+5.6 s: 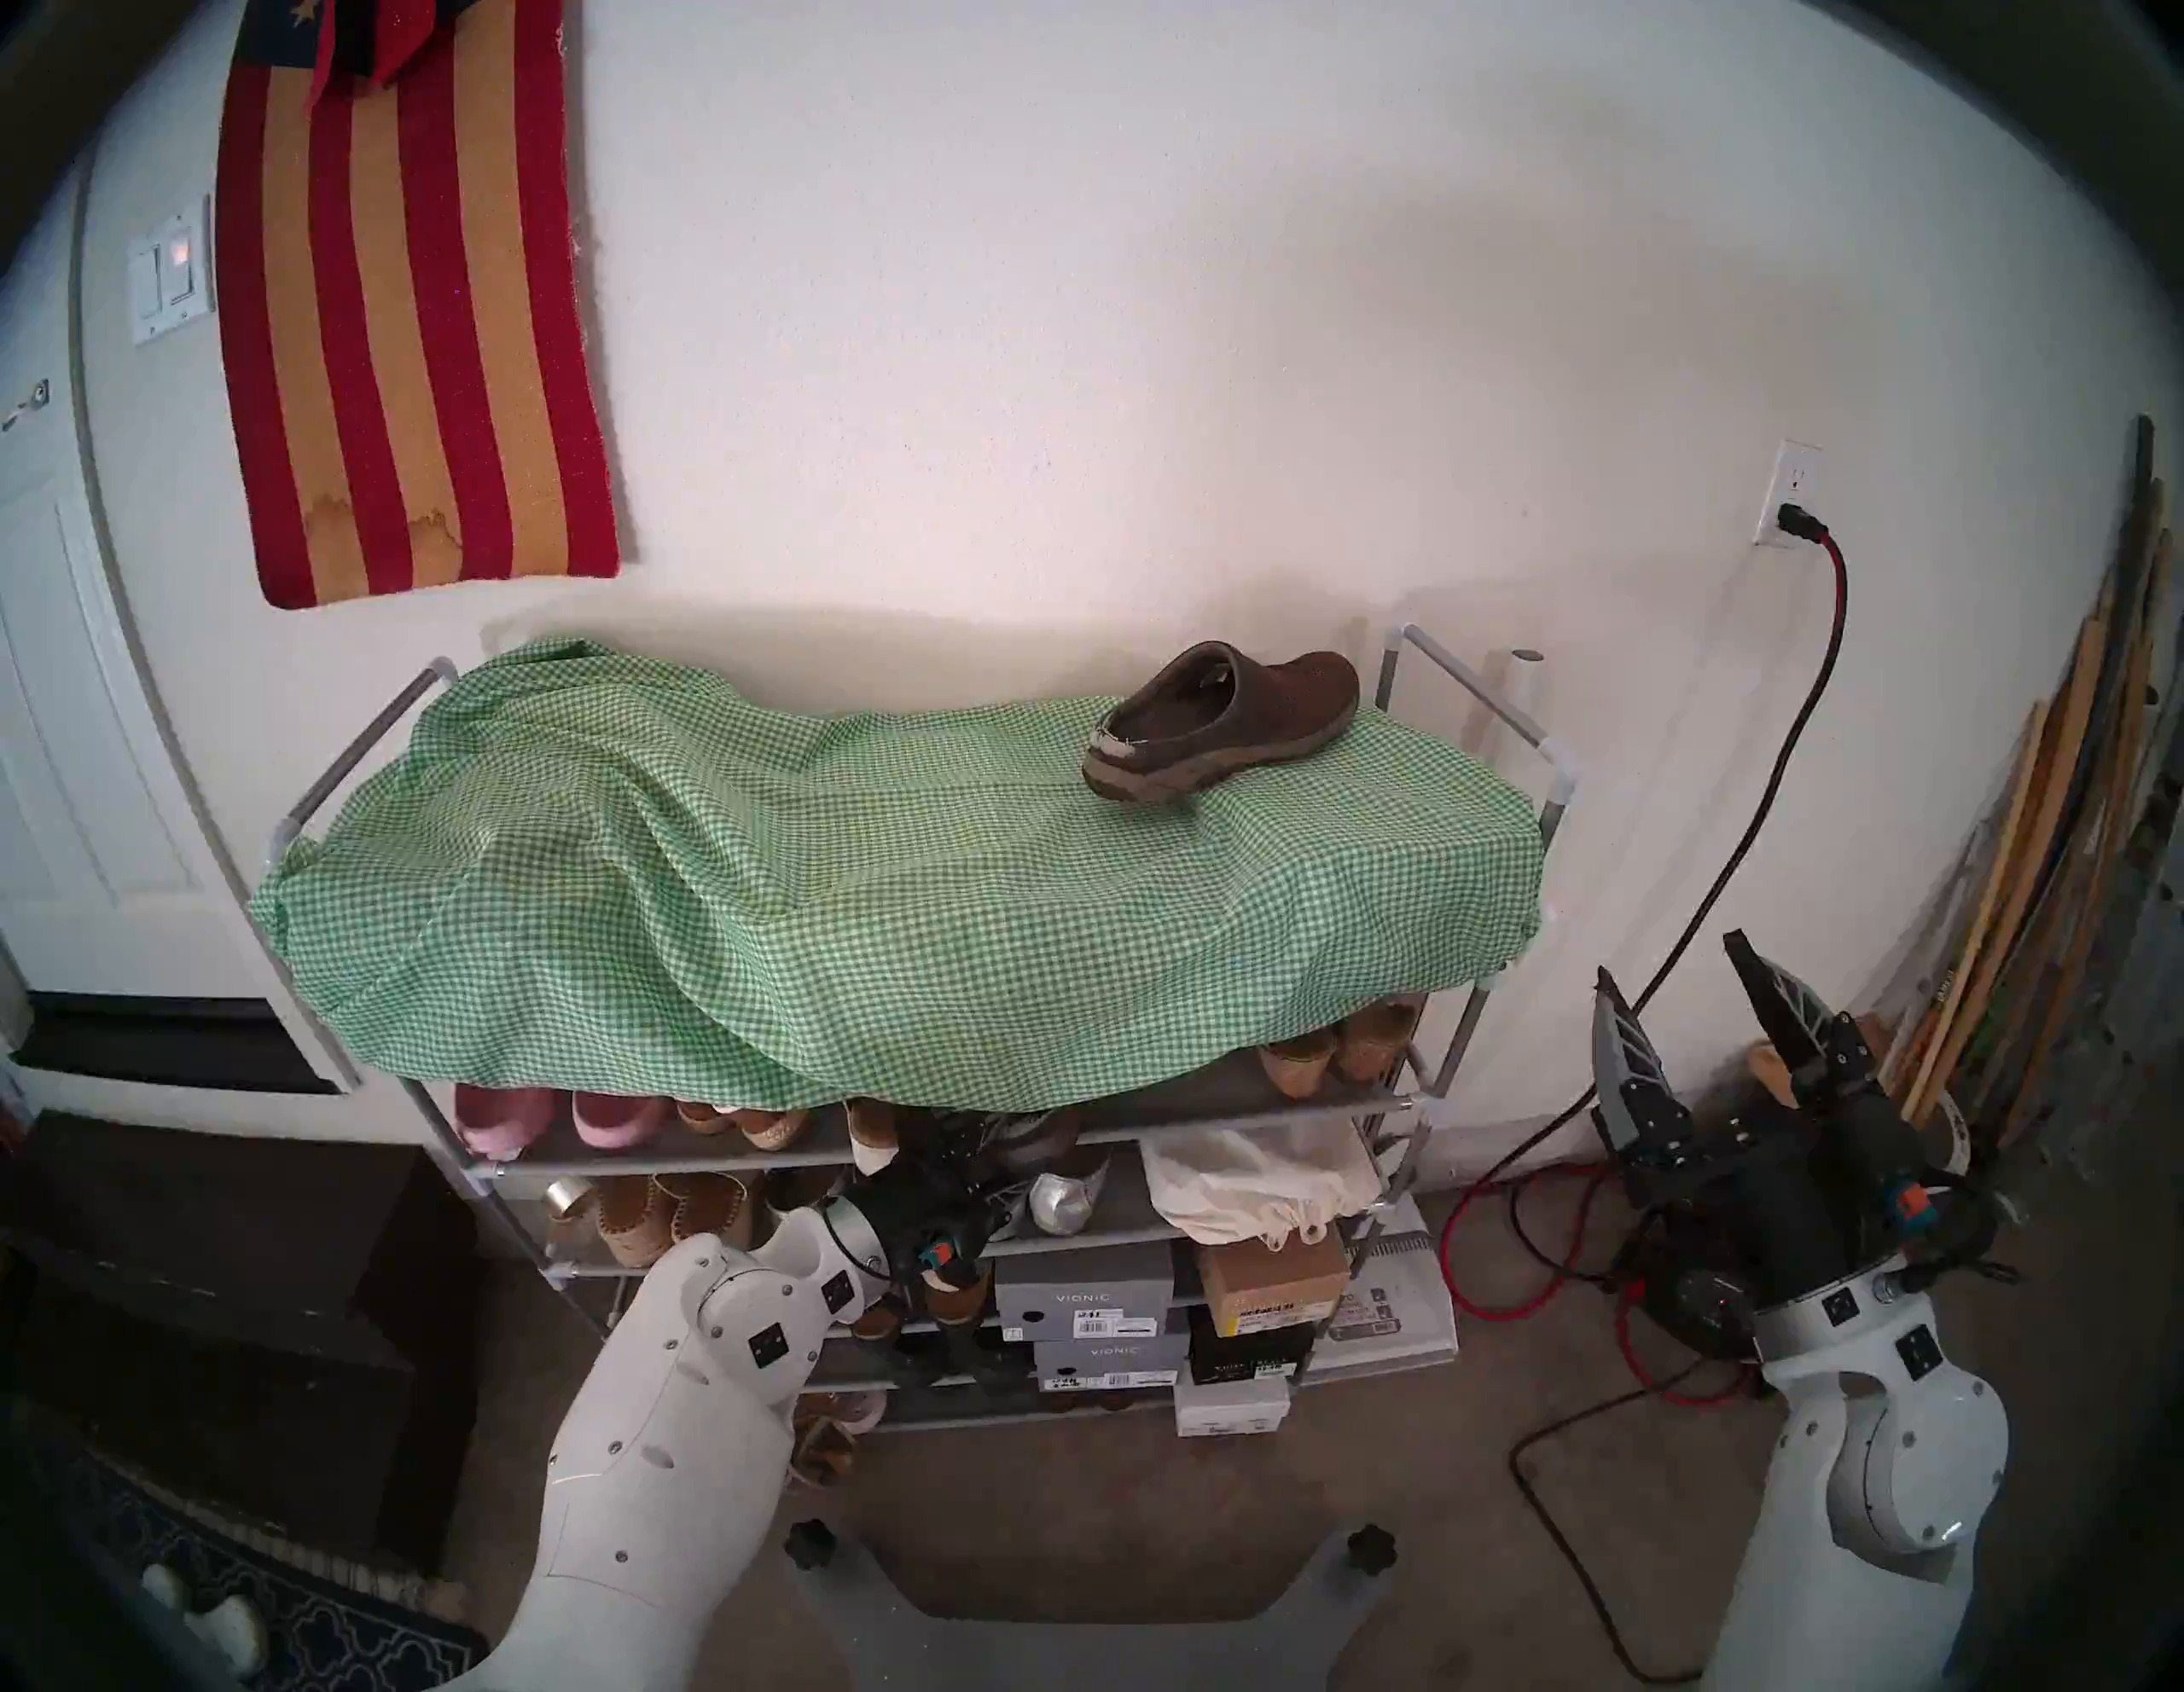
brown clog shoe: (1027, 1119) (1002, 1141) (973, 1167) (881, 1188) (789, 1209) (690, 1214) (580, 1197) (546, 999) (626, 907) (705, 815) (785, 723)
robot's left gripper: (1030, 1108)/(1041, 1147) (1015, 1104)/(1028, 1146) (976, 1152)/(986, 1199) (917, 1253)/(923, 1305) (791, 1276)/(799, 1334) (644, 1274)/(656, 1339) (529, 1247)/(542, 1325) (435, 1058)/(445, 1157) (485, 793)/(506, 873) (609, 698)/(638, 765) (737, 727)/(770, 786)

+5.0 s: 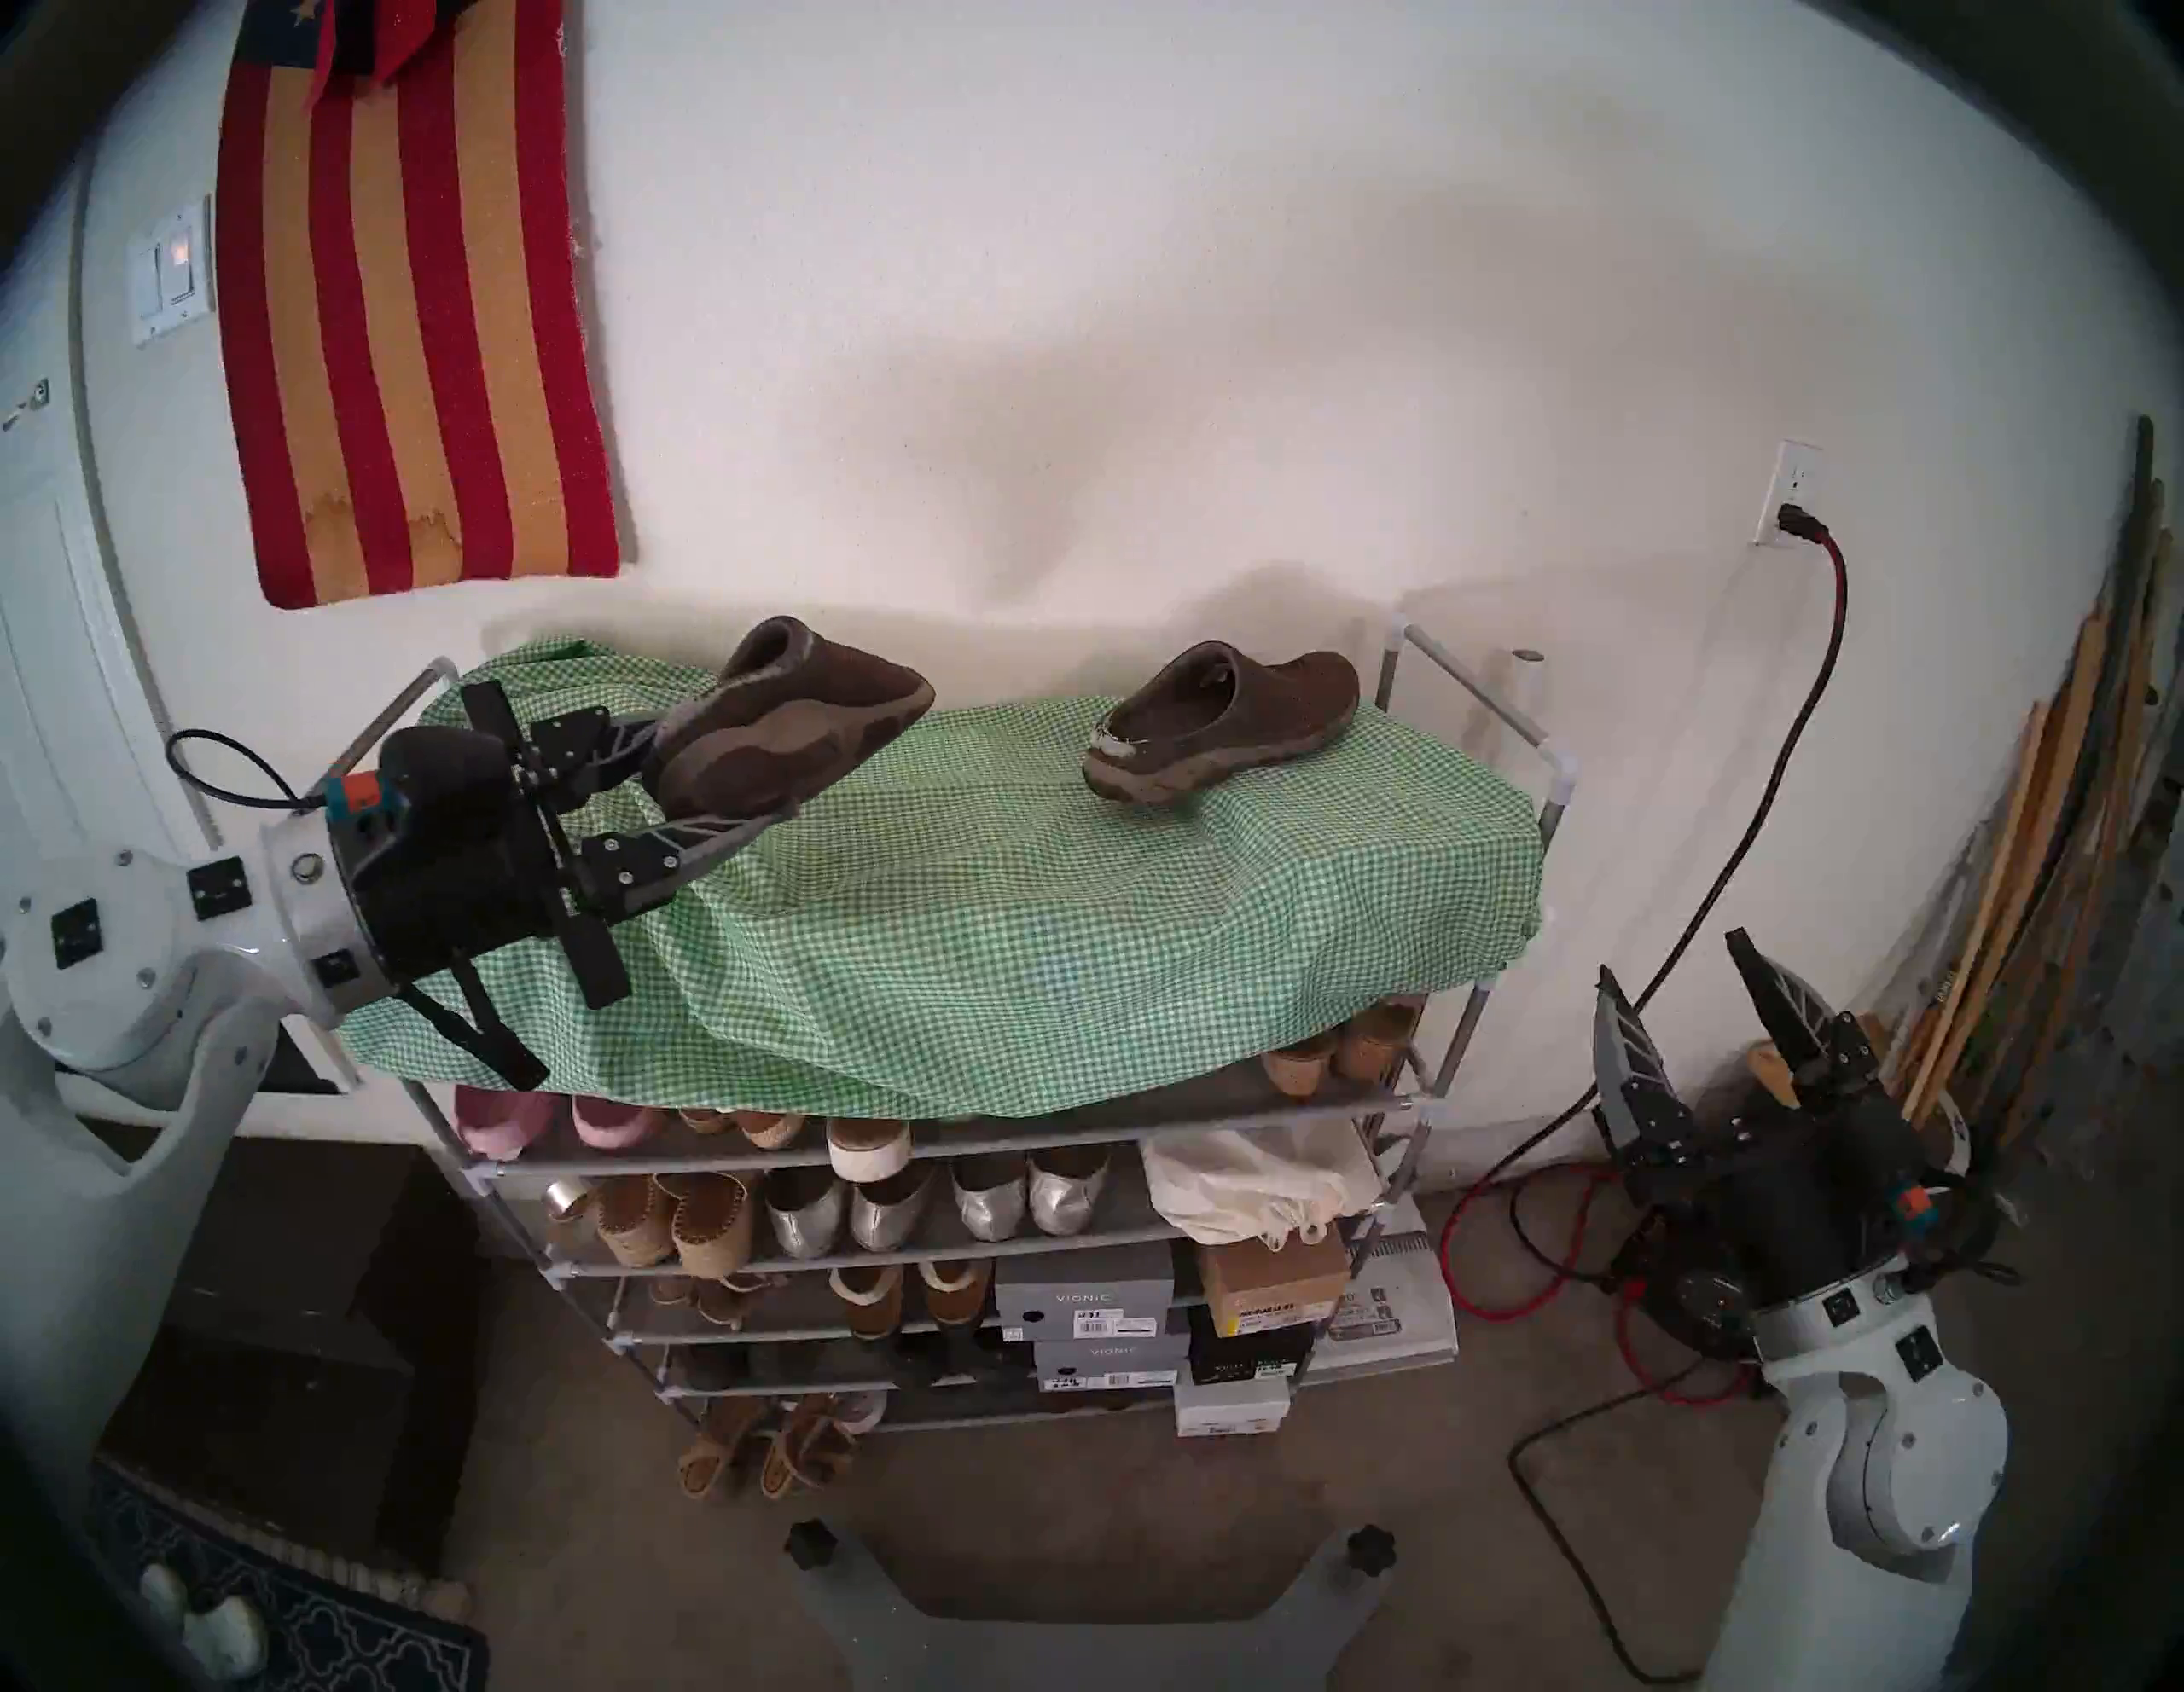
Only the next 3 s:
brown clog shoe: (785, 723) (850, 778) (911, 812) (901, 727) (889, 787) (884, 812) (884, 812)
robot's left gripper: (737, 727)/(770, 786) (832, 799)/(862, 850) (863, 792)/(930, 906) (827, 649)/(895, 775) (822, 642)/(864, 790) (656, 521)/(701, 671) (432, 363)/(520, 474)

